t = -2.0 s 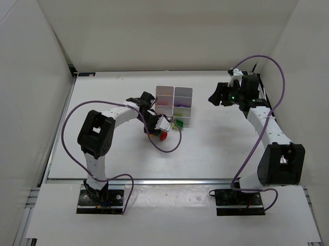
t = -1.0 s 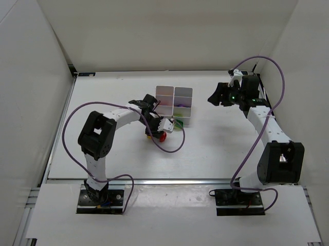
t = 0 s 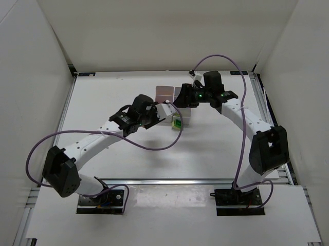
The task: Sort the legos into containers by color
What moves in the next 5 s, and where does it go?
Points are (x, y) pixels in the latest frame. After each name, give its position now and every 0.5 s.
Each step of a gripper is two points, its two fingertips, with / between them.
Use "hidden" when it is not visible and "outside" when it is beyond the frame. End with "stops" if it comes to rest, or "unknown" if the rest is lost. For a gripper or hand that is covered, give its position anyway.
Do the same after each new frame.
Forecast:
red lego piece: hidden hidden (161, 114) hidden hidden hidden hidden hidden (173, 96) (170, 92) (165, 96)
robot's left gripper: (152, 113)/(155, 120) (153, 112)/(156, 118) (154, 110)/(157, 117) (154, 107)/(157, 113) (156, 107)/(158, 114) (155, 106)/(158, 113) (156, 105)/(158, 112) (155, 106)/(158, 113) (147, 111)/(150, 117) (118, 96)/(124, 99) (119, 97)/(125, 99)
robot's right gripper: (172, 105)/(178, 105) (168, 105)/(173, 104) (162, 109)/(165, 106) (161, 110)/(164, 108) (159, 107)/(162, 106) (159, 106)/(161, 105) (159, 106)/(161, 106) (160, 106)/(162, 106) (173, 96)/(175, 96) (170, 91)/(173, 88) (165, 97)/(168, 93)

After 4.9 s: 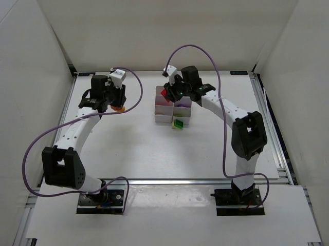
red lego piece: (166, 95) (164, 97) (163, 98) (163, 103) (165, 104) stops
orange lego piece: (118, 108) (117, 108) (117, 108) (118, 106) (120, 99) (118, 90) (113, 85) (115, 83) (117, 81) (118, 80) (120, 79)
robot's left gripper: (119, 97)/(125, 99) (118, 97)/(124, 99) (118, 96)/(124, 98) (118, 96)/(124, 98) (121, 92)/(127, 93) (109, 75)/(115, 72) (104, 78)/(110, 74) (108, 75)/(113, 70) (111, 76)/(116, 71) (112, 75)/(117, 70) (114, 73)/(119, 68)
robot's right gripper: (166, 97)/(169, 93) (163, 98)/(166, 94) (163, 99)/(165, 95) (163, 105)/(168, 95) (163, 92)/(170, 85) (154, 90)/(161, 88) (128, 83)/(137, 83) (121, 80)/(130, 80) (118, 81)/(126, 80) (119, 82)/(128, 81) (119, 84)/(128, 84)

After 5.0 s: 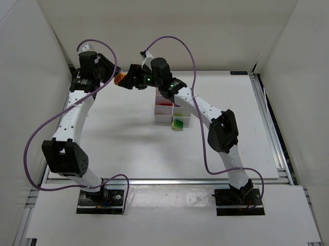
orange lego piece: (120, 79) (120, 81) (121, 85) (121, 89) (130, 89) (145, 86) (160, 82) (164, 88) (165, 91) (165, 93) (166, 94)
robot's left gripper: (114, 73)/(119, 68) (115, 75)/(120, 71) (116, 78)/(121, 74) (115, 77)/(120, 73) (101, 72)/(106, 68) (96, 75)/(102, 72) (98, 77)/(104, 74) (99, 80)/(105, 77) (99, 81)/(105, 78) (99, 81)/(105, 78) (103, 83)/(108, 80)
robot's right gripper: (119, 84)/(128, 84) (119, 84)/(127, 84) (121, 84)/(125, 84) (121, 84)/(125, 84) (126, 93)/(129, 93) (164, 78)/(168, 76) (163, 82)/(168, 82) (163, 87)/(168, 87) (164, 87)/(170, 87) (165, 89)/(171, 89) (159, 88)/(171, 88)

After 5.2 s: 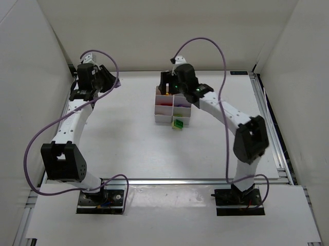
small green lego brick: hidden (134, 78) (139, 81) (141, 81) (141, 82) (142, 83) (142, 83) (142, 84) (142, 84) (142, 84) (142, 81)
lavender lego brick: (118, 84) (133, 82) (137, 86) (139, 86) (140, 88) (140, 89) (141, 89) (141, 90) (142, 90) (142, 89) (143, 93)
robot's left gripper: (112, 82)/(117, 79) (135, 78)/(137, 77) (139, 82)/(140, 82) (140, 81)/(141, 81) (142, 83)/(143, 84) (142, 84)/(143, 84) (143, 84)/(143, 85) (143, 85)/(144, 87) (140, 88)/(142, 89) stops
robot's right gripper: (160, 87)/(173, 85) (169, 93)/(176, 84) (156, 82)/(161, 80) (148, 79)/(151, 77) (146, 82)/(149, 81) (145, 84)/(146, 82) (143, 86)/(143, 84) stops

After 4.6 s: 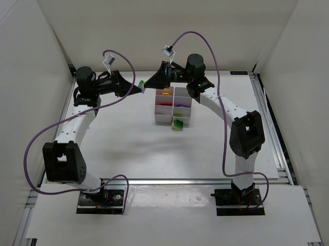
small green lego brick: (142, 84) (142, 80) (146, 78) (163, 83) (177, 99) (182, 106) (182, 93) (180, 86) stops
lavender lego brick: (142, 89) (143, 95) (143, 100) (137, 96) (133, 94) (132, 96) (130, 96) stops
robot's left gripper: (141, 89)/(142, 90) (141, 89)/(141, 90) (144, 102)/(144, 103) (136, 95)/(137, 96) (126, 93)/(130, 94) (128, 95)/(133, 96) (126, 94)/(131, 95) stops
robot's right gripper: (143, 85)/(144, 84) (143, 85)/(144, 84) (145, 76)/(145, 75) (170, 78)/(173, 77) (175, 110)/(177, 106) (183, 108)/(185, 105) (183, 90)/(186, 88) (181, 86)/(184, 85) stops

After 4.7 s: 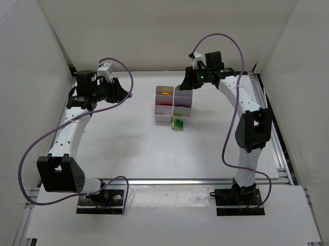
lavender lego brick: (129, 95) (129, 95) (129, 95) (129, 95) (129, 95) (130, 96) (144, 98) (168, 98) (180, 102) stops
robot's left gripper: (125, 94)/(130, 95) (125, 94)/(130, 95) (125, 94)/(130, 95) (125, 94)/(130, 95) (125, 94)/(130, 95) (126, 95)/(130, 96) (140, 98)/(144, 99) (167, 96)/(171, 98) (176, 100)/(181, 100) (179, 98)/(184, 99) (178, 100)/(184, 101)
robot's right gripper: (180, 88)/(184, 87) (180, 88)/(184, 87) (183, 87)/(187, 86) (185, 87)/(189, 86) (185, 91)/(189, 90) (183, 93)/(190, 91) (181, 90)/(189, 86) (206, 85)/(218, 82) (219, 86)/(231, 84) stops

